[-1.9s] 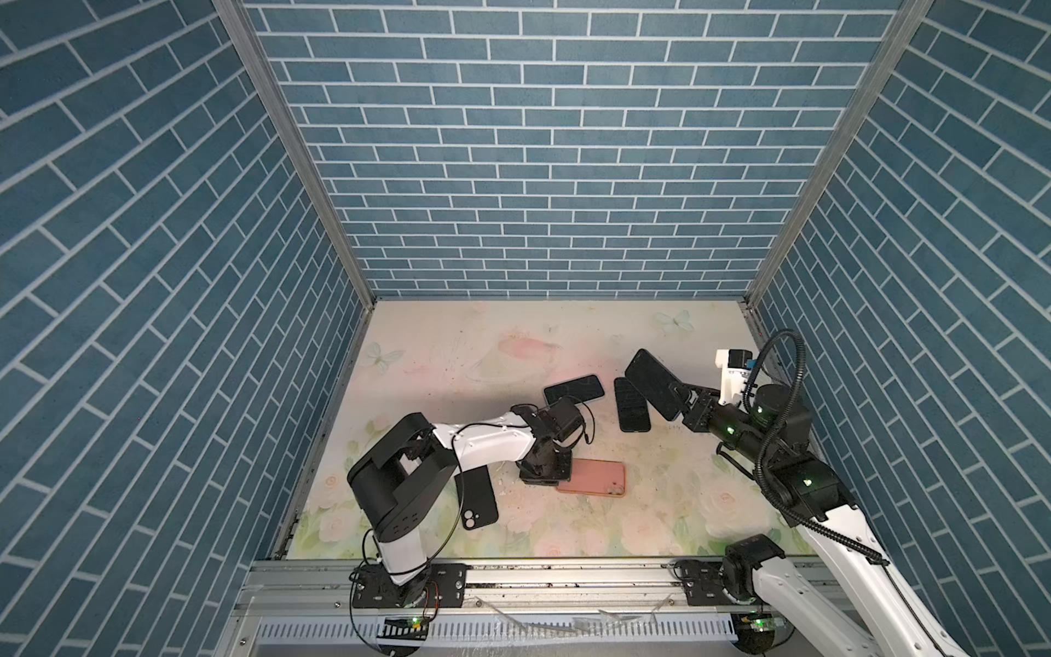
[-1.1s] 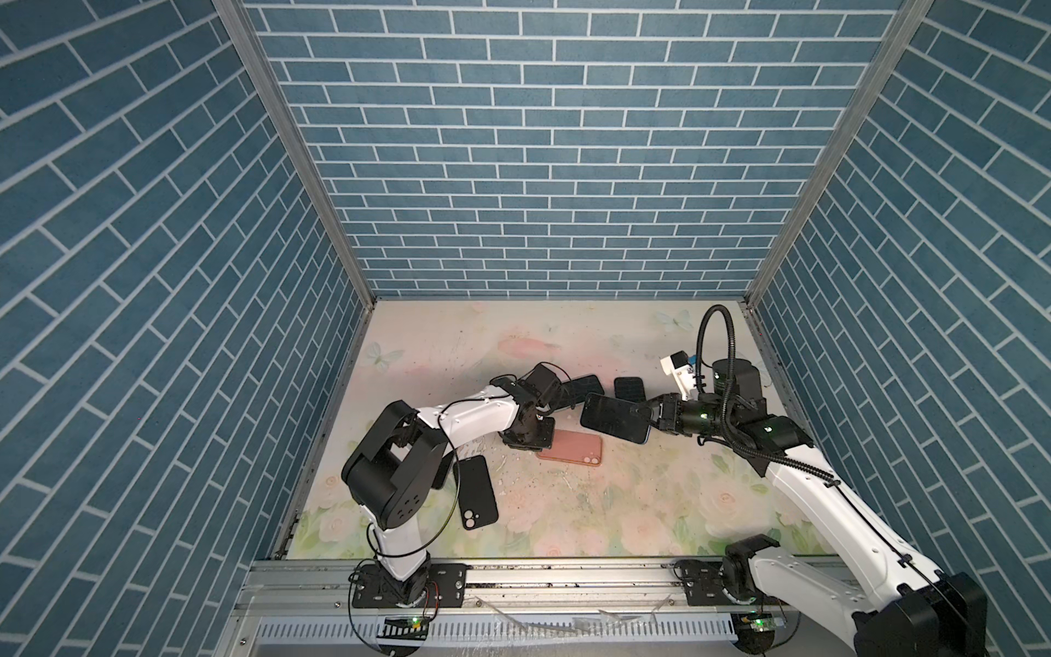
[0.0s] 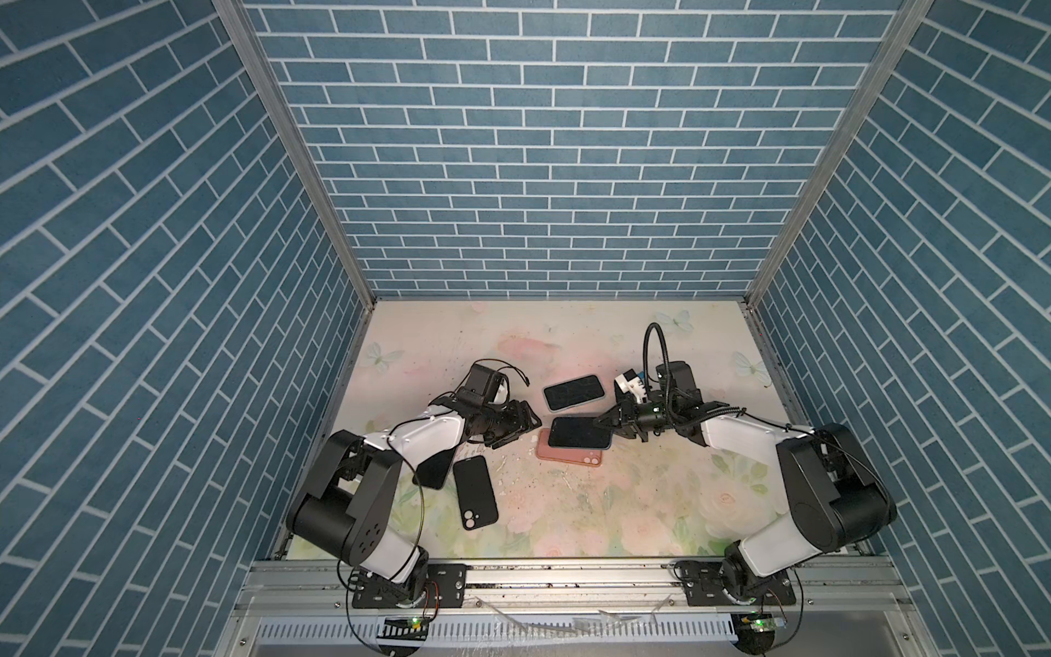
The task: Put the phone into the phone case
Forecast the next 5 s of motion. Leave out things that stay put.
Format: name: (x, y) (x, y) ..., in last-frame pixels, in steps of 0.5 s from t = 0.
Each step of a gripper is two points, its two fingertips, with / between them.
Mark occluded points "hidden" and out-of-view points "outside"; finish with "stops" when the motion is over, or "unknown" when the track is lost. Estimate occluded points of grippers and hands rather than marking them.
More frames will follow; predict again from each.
robot's left gripper: (518, 434)/(540, 423) (526, 441)/(546, 427) (535, 442)/(555, 428) (537, 441)/(557, 427) (536, 439)/(556, 426) (537, 439)/(557, 425) (540, 440)/(559, 426) (540, 440)/(560, 427) (547, 441)/(568, 430) stops
robot's right gripper: (594, 423)/(595, 424) (586, 429)/(587, 430) (584, 433)/(585, 434) (580, 435)/(581, 436) (580, 435)/(581, 436) (580, 439)/(588, 441) (587, 440)/(605, 440) (601, 435)/(622, 432) (602, 455)/(622, 452) stops

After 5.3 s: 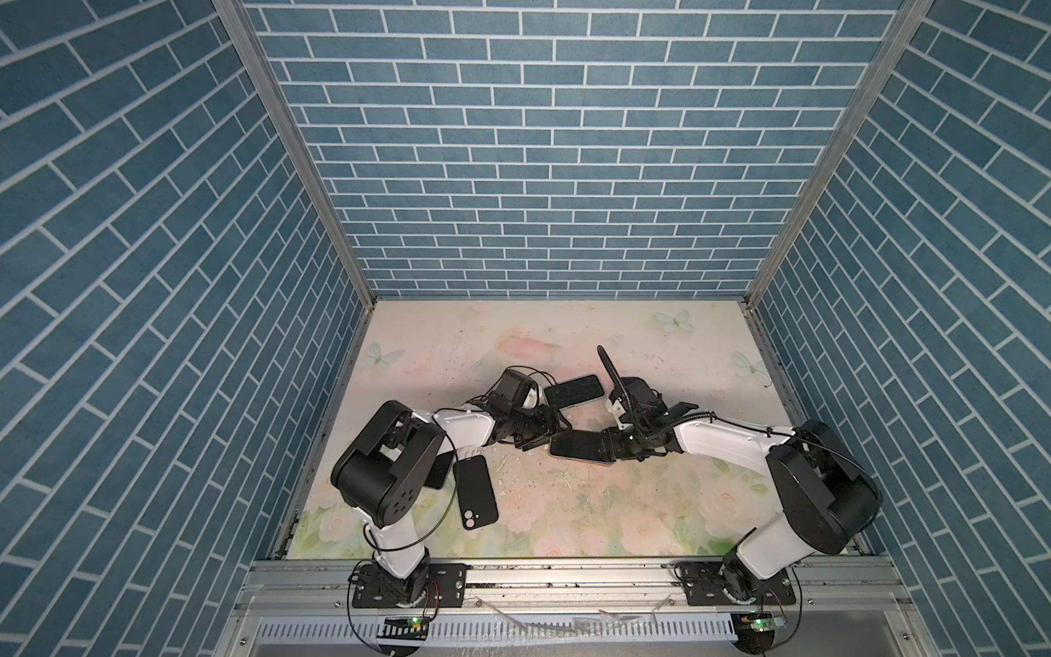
black phone: (583, 445) (583, 445) (583, 445) (582, 443) (580, 440) (581, 434) (583, 430) (585, 426) (584, 415) (581, 400) (584, 392)
pink phone case: (583, 447) (583, 447) (583, 447) (582, 445) (580, 441) (581, 436) (583, 431) (585, 428) (584, 416) (581, 400) (584, 393)
robot's left gripper: (550, 439)/(571, 429) (550, 439)/(571, 429) (550, 439)/(571, 429) (550, 439)/(571, 429) (548, 438)/(569, 428) (552, 441)/(573, 431) (553, 441)/(573, 431) (552, 440)/(572, 430) (546, 406)/(568, 395) (571, 393)/(578, 389) (579, 383)/(580, 382)
robot's right gripper: (599, 452)/(618, 450) (600, 450)/(619, 451) (596, 449)/(614, 451) (596, 448)/(614, 451) (595, 440)/(610, 445) (590, 429)/(597, 434) (597, 429)/(599, 430) (600, 431)/(602, 432) (609, 408)/(610, 408) (605, 397)/(605, 398) (609, 390)/(609, 391)

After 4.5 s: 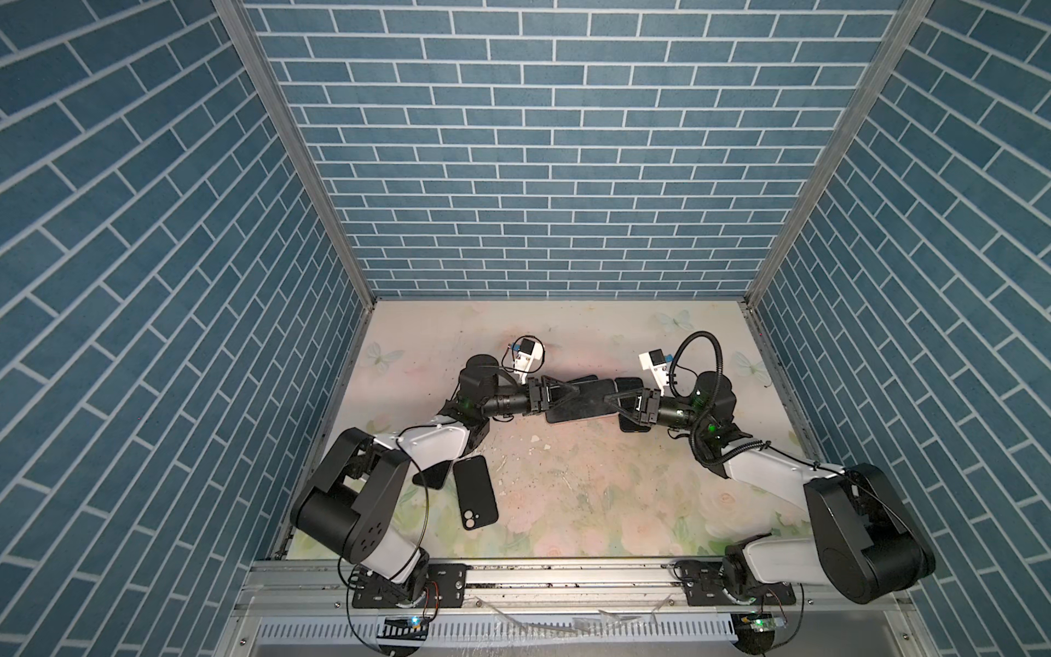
black phone: (581, 401) (584, 393) (589, 397) (598, 407) (596, 407) (597, 407) (598, 409) (594, 414) (576, 391) (581, 378) (592, 378)
pink phone case: (581, 401) (584, 394) (589, 398) (598, 407) (596, 407) (597, 407) (598, 409) (594, 414) (576, 391) (581, 378) (592, 378)
robot's left gripper: (570, 395)/(578, 390) (579, 383)/(580, 382) (590, 395)/(591, 395) (591, 397)/(592, 396) (591, 396)/(591, 395) (591, 396)/(591, 395) (592, 396)/(593, 395) (588, 402)/(589, 401) (562, 379)/(563, 378) (571, 368)/(573, 366) (581, 372)/(583, 370)
robot's right gripper: (605, 398)/(605, 399) (609, 390)/(609, 391) (610, 377)/(609, 379) (610, 373)/(609, 375) (611, 385)/(610, 386) (612, 383)/(612, 385) (617, 391)/(617, 392) (616, 394)/(616, 395) (632, 385)/(633, 390) (613, 395)/(615, 403) (598, 386)/(598, 392)

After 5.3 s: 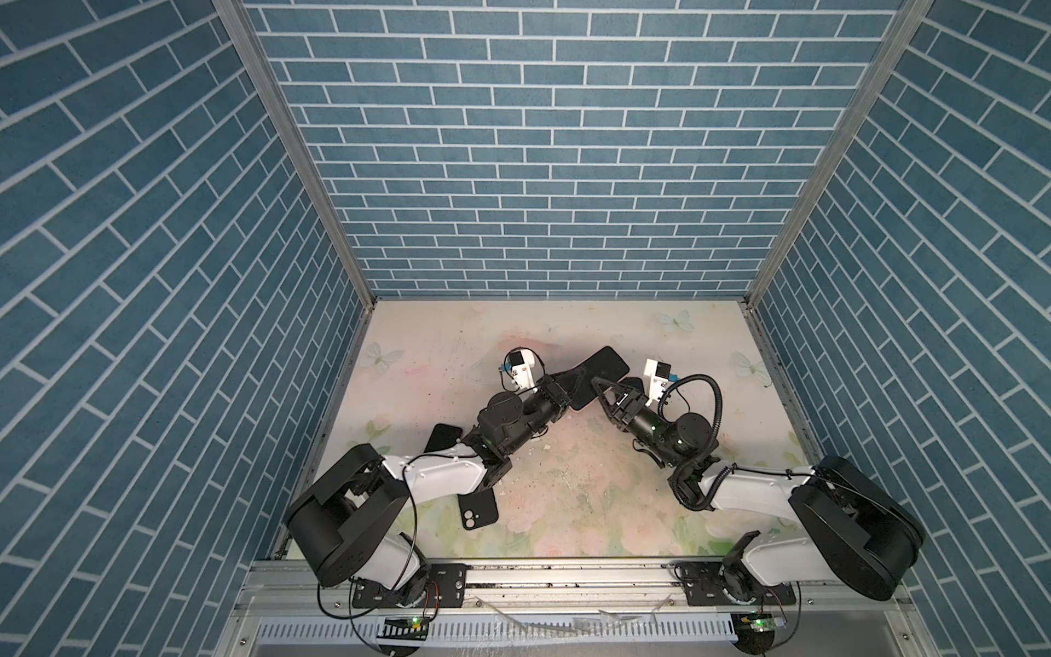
black phone: (593, 378) (593, 379) (590, 413) (592, 432) (593, 440) stops
pink phone case: (593, 378) (593, 379) (590, 415) (592, 433) (593, 441) stops
robot's left gripper: (583, 372)/(584, 370) (578, 376)/(584, 367) (492, 365)/(528, 360) (504, 379)/(542, 381) (508, 380)/(546, 382) (509, 381)/(547, 383) (501, 380)/(540, 381) (445, 404)/(486, 390) (444, 454)/(485, 436) (446, 465)/(485, 445) (425, 482)/(457, 449)
robot's right gripper: (594, 378)/(593, 382) (593, 380)/(592, 381) (594, 411)/(595, 413) (591, 439)/(593, 440) (594, 441)/(596, 442) (597, 435)/(603, 440) (607, 430)/(619, 436) (636, 399)/(649, 400) (639, 402)/(653, 402) (616, 399)/(628, 399) (556, 388)/(567, 385)

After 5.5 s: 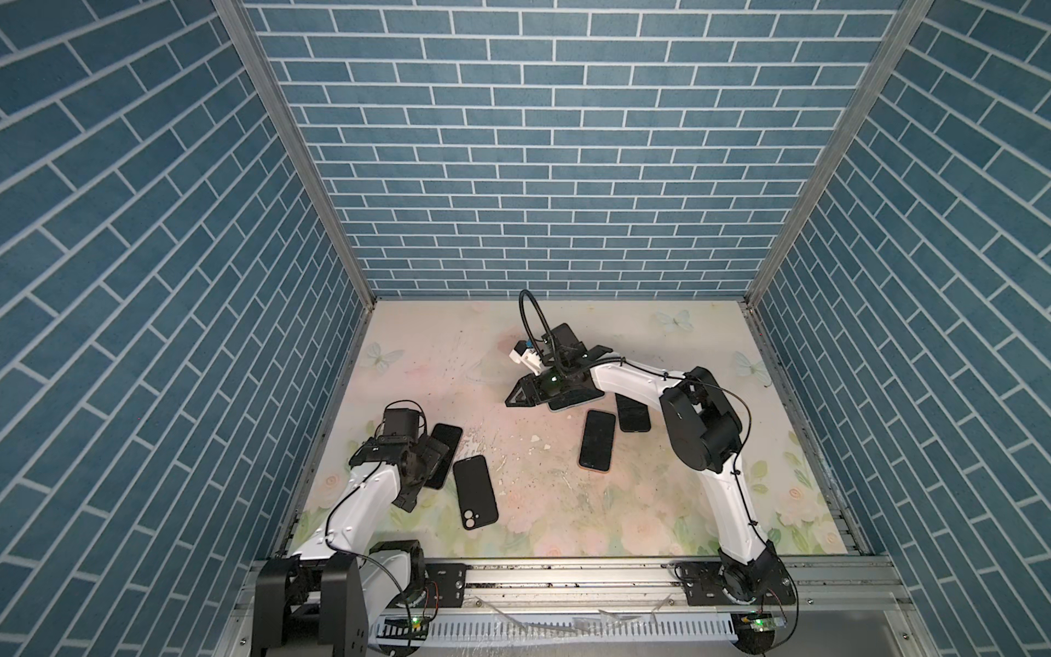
black phone: (438, 457) (442, 452) (447, 444) (453, 435) (456, 430) (460, 425) (467, 420) (500, 391) (557, 383) (570, 387) (575, 386)
robot's left gripper: (414, 494)/(438, 455) (414, 484)/(436, 444) (415, 463)/(437, 427) (419, 449)/(441, 415) (424, 440)/(446, 407) (429, 435)/(451, 403) (433, 437)/(456, 406) (428, 437)/(459, 410) (447, 450)/(486, 437) (465, 485)/(500, 480) (485, 500)/(501, 497)
robot's right gripper: (507, 403)/(516, 401) (484, 421)/(493, 418) (463, 420)/(472, 418) (465, 424)/(472, 422) (470, 423)/(473, 423) (468, 420)/(472, 420) (472, 416)/(473, 416) (510, 382)/(512, 382) (568, 379)/(569, 379) (585, 382)/(587, 382) (588, 380)/(589, 379)

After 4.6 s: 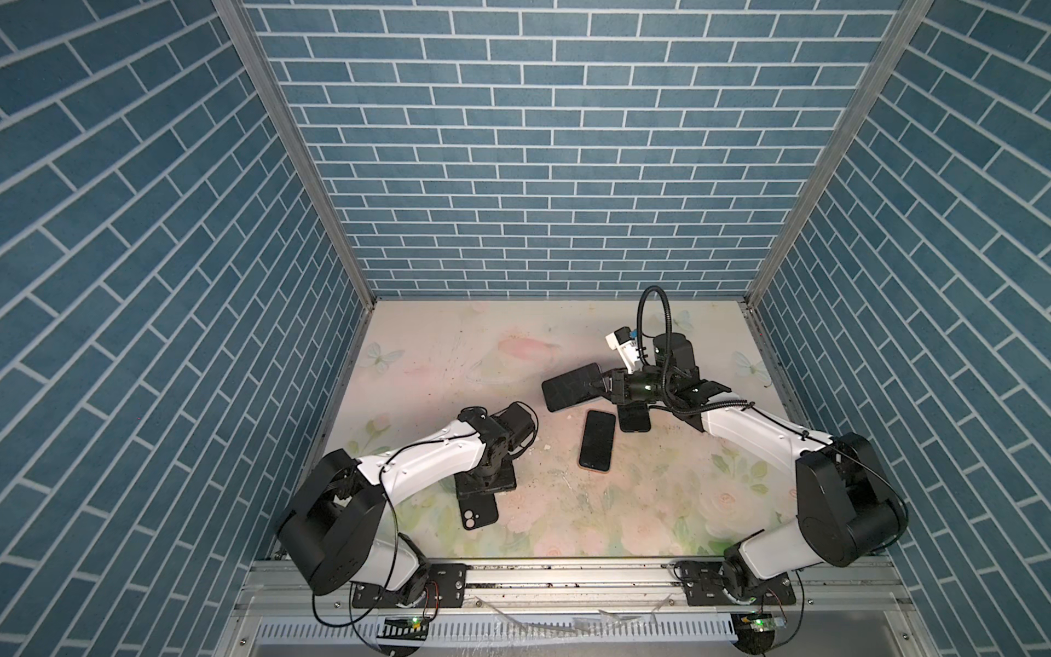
black phone: (573, 388) (575, 386) (578, 386) (590, 387) (595, 393) (596, 391) (595, 388) (593, 392) (579, 407) (566, 422) (557, 434)
black phone case: (476, 493) (479, 489) (491, 473) (510, 470) (521, 461) (519, 455) (519, 455) (518, 454) (515, 452) stops
robot's left gripper: (469, 492)/(501, 487) (491, 500)/(501, 498) (506, 482)/(507, 482) (529, 460)/(530, 459) (536, 445)/(537, 443) (502, 433)/(526, 416) (476, 451)/(498, 449) (482, 451)/(492, 450) (484, 454)/(485, 454) (479, 465)/(485, 462) (456, 450)/(487, 428)
robot's right gripper: (586, 382)/(588, 382) (589, 378)/(591, 377) (592, 380)/(594, 380) (606, 381)/(608, 381) (610, 387)/(611, 386) (610, 386)/(612, 386) (609, 381)/(611, 381) (610, 381)/(612, 381) (609, 382)/(611, 382) (601, 388)/(603, 387) (556, 422)/(558, 422)

